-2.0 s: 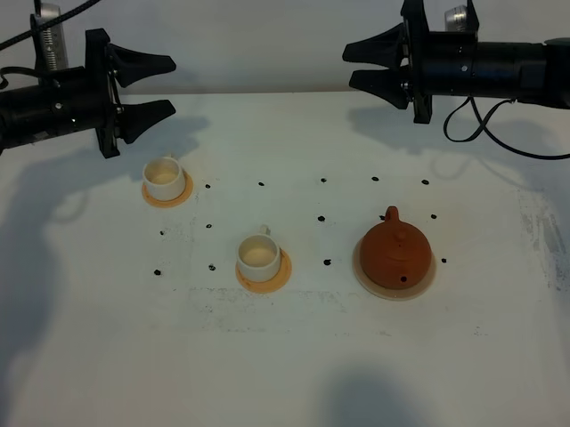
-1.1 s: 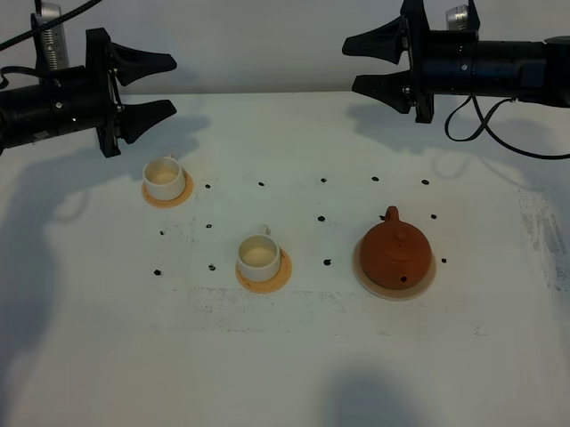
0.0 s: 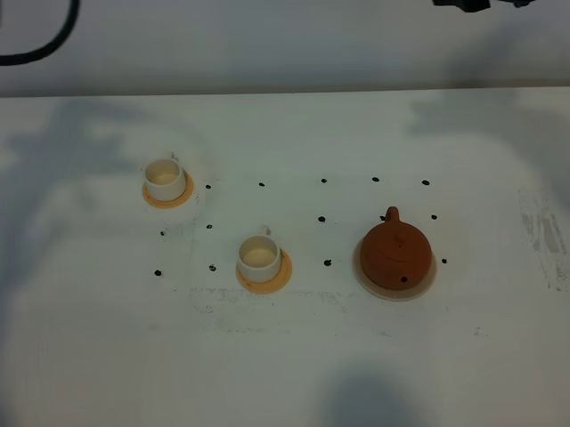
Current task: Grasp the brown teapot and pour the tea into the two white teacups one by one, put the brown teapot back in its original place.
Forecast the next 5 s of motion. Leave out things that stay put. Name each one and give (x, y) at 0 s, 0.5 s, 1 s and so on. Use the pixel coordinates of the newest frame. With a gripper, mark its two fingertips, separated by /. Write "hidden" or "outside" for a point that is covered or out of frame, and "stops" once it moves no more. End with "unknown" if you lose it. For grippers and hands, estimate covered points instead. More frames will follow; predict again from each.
right gripper: (520, 4)/(472, 10) (533, 44)/(484, 50) (543, 70)/(493, 74) (542, 80)/(492, 84) (531, 98)/(483, 101) (497, 100)/(454, 103) (476, 83)/(438, 86) (469, 111)/(435, 113) (434, 150)/(400, 157) (413, 164)/(379, 172) (407, 159)/(374, 168)

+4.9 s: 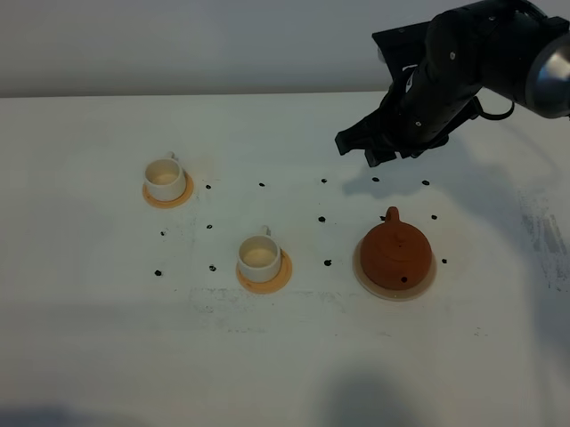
right gripper: (406, 156)/(373, 165) (410, 179)/(377, 188) (412, 201)/(380, 211) (420, 208)/(388, 218) (429, 206)/(396, 217) (438, 204)/(405, 215) (441, 204)/(407, 215) (441, 205)/(407, 216) (449, 211)/(415, 223) (458, 217)/(423, 229) (458, 219)/(424, 232)

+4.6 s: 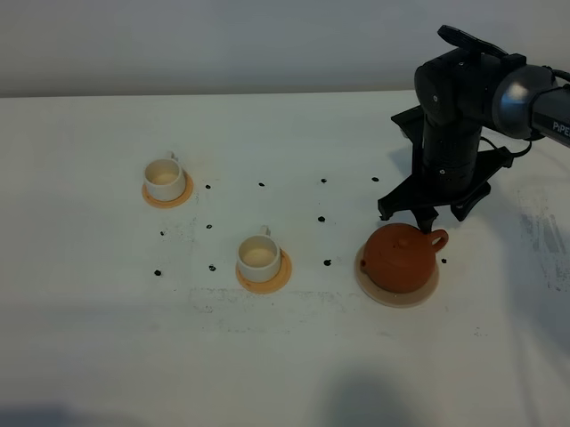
right gripper: (460, 219)/(426, 231) (457, 218)/(423, 232) (453, 218)/(420, 233) (465, 217)/(432, 229) (481, 216)/(448, 224) (485, 225)/(452, 232) (485, 238)/(452, 246) (492, 245)/(455, 252) (492, 254)/(453, 262) (482, 264)/(447, 272) (477, 274)/(442, 283)

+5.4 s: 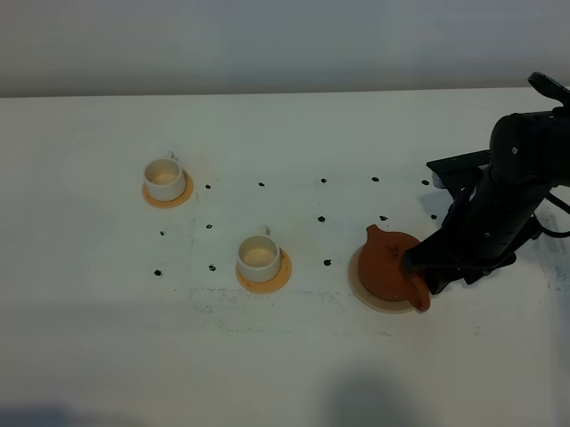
right gripper: (469, 283)/(435, 293) (466, 285)/(431, 295) (509, 278)/(472, 292) (490, 274)/(452, 285) (470, 269)/(431, 279) (462, 275)/(423, 285) (460, 280)/(422, 290) (458, 284)/(420, 295) (456, 286)/(419, 297) (443, 291)/(426, 297) (437, 293)/(429, 297)

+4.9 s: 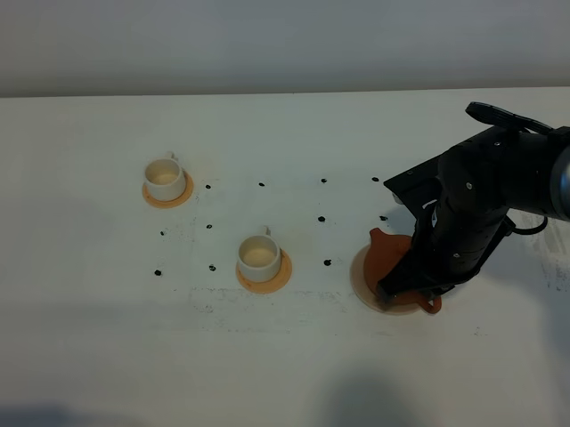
brown teapot: (401, 269) (401, 268) (408, 262) (396, 250) (375, 237) (340, 235) (316, 243) (320, 239) (322, 236) (320, 235) (318, 233)
right gripper: (436, 294)/(428, 297) (437, 292)/(429, 295) (444, 287)/(436, 291) (434, 275)/(425, 279) (414, 263)/(406, 267) (382, 259)/(374, 263) (360, 262)/(352, 266) (363, 254)/(356, 260) (364, 247)/(358, 253) (362, 241)/(358, 247) (359, 234)/(357, 241)

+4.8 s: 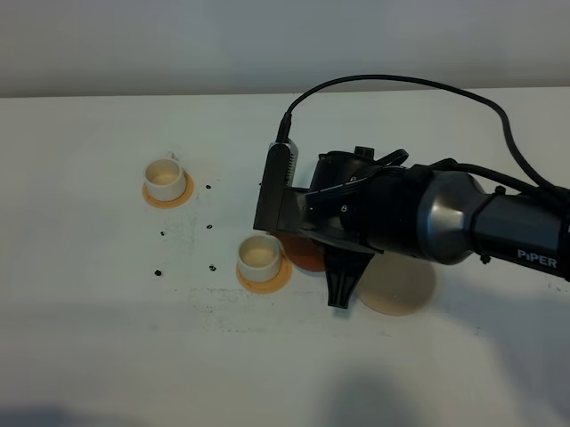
brown teapot: (318, 234) (317, 230) (316, 225) (315, 221) (315, 219) (315, 218) (315, 217) (314, 217) stops
right gripper: (360, 237)/(357, 244) (358, 229)/(357, 236) (356, 220)/(355, 227) (351, 210)/(352, 217) (349, 205)/(350, 212) (348, 203)/(350, 210) (346, 201)/(349, 208) (345, 199)/(347, 206) (343, 198)/(346, 205) stops

